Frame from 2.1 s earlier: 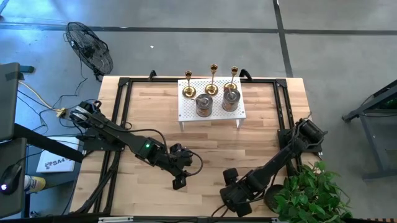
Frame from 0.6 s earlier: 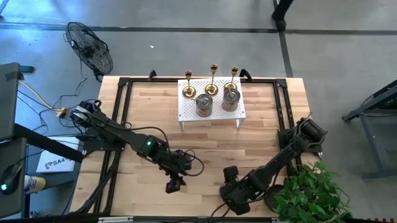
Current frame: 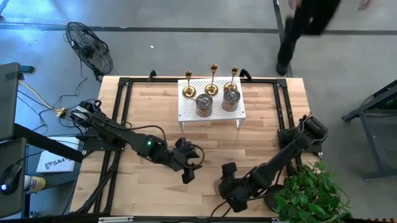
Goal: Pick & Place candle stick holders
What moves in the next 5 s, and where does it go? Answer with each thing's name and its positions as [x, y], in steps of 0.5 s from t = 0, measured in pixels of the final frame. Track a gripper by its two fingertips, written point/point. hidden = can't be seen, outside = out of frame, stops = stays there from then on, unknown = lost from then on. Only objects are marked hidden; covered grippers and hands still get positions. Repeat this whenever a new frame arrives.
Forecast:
glass candle jar: [223, 186] [222, 177] [224, 172] [224, 172] [224, 172] [220, 173] [216, 173] [215, 175] [214, 176] [217, 172] [220, 166]
robot's left gripper: [200, 158]/[202, 167] [204, 150]/[206, 159] [204, 152]/[206, 162] [204, 153]/[207, 166] [212, 166]/[209, 185] [218, 160]/[215, 179] [221, 166]/[217, 184] [223, 168]/[219, 186] [223, 164]/[221, 182] [223, 163]/[222, 180] [224, 161]/[223, 178]
robot's right gripper: [225, 196]/[221, 180] [225, 187]/[223, 170] [226, 181]/[225, 164] [226, 180]/[225, 163] [227, 179]/[226, 162] [223, 182]/[221, 164] [219, 181]/[216, 164] [216, 181]/[213, 163] [216, 179]/[212, 162] [216, 179]/[213, 162] [219, 180]/[215, 162]

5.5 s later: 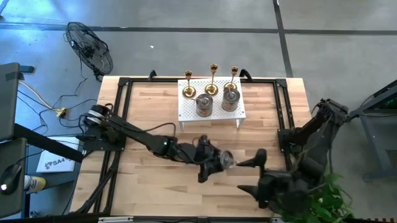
glass candle jar: [224, 161] [203, 129] [188, 113] [182, 109] [182, 106] [181, 105] [181, 104] [184, 103] [190, 103] [191, 104] [193, 105]
robot's left gripper: [223, 153]/[224, 170] [200, 116]/[211, 131] [176, 106]/[193, 115] [176, 105]/[192, 112] [172, 101]/[188, 106] [170, 100]/[185, 104] [170, 100]/[186, 103] [176, 99]/[191, 101] [183, 99]/[198, 102] [185, 101]/[200, 105] [186, 104]/[202, 109]
robot's right gripper: [237, 185]/[236, 164] [247, 191]/[244, 170] [248, 194]/[244, 172] [249, 198]/[244, 176] [250, 199]/[244, 177] [250, 200]/[245, 178] stops

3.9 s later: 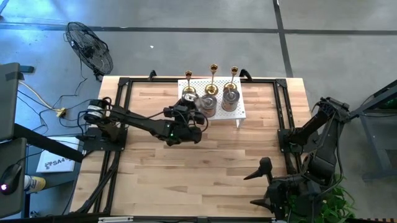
robot's left gripper: [182, 99]/[197, 102] [184, 100]/[199, 104] [186, 103]/[201, 107] [187, 103]/[202, 109] [186, 103]/[202, 110] [189, 98]/[206, 106] [190, 100]/[208, 112] [174, 101]/[191, 125] [153, 110]/[154, 122] [132, 99]/[132, 100] [130, 114]/[130, 114]
robot's right gripper: [251, 202]/[245, 180] [251, 202]/[245, 180] [251, 202]/[245, 180] [251, 202]/[245, 180] [251, 202]/[245, 180] [251, 202]/[245, 180] [252, 203]/[245, 181] [249, 196]/[245, 174] [249, 156]/[249, 151] [272, 120]/[272, 120] [276, 121]/[276, 121]

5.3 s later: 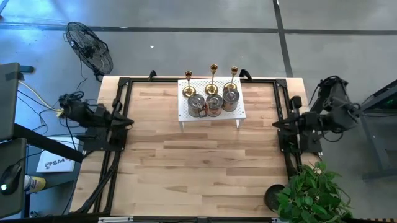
robot's left gripper: [134, 122]/[134, 122] [145, 144]/[145, 144] [149, 150]/[149, 150] [149, 151]/[149, 151] [155, 139]/[155, 139] [155, 136]/[155, 136] [156, 135]/[156, 135] [158, 127]/[158, 127] stops
robot's right gripper: [272, 125]/[272, 125] [265, 137]/[265, 137] [259, 143]/[259, 143] [251, 139]/[251, 139] [245, 132]/[245, 132] [247, 127]/[247, 127] [251, 126]/[251, 126] stops

